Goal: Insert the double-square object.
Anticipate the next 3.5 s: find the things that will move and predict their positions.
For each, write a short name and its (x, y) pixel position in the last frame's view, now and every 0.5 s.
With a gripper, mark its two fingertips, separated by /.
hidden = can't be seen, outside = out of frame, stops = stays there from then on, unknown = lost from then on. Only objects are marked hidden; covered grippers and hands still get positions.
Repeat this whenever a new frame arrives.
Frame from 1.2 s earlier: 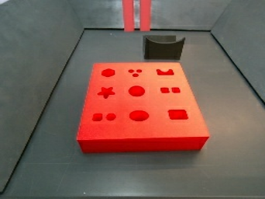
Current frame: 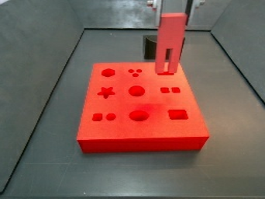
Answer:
red double-square peg: (170, 43) (175, 49) (177, 54) (179, 60) (183, 66) (179, 73) (176, 80) (173, 84)
robot gripper: (158, 26)/(187, 25) (164, 33)/(192, 31) (167, 40)/(195, 38) (170, 46)/(197, 45) (175, 53)/(201, 53) (171, 61)/(196, 61) (168, 69)/(191, 69) (166, 74)/(188, 74)

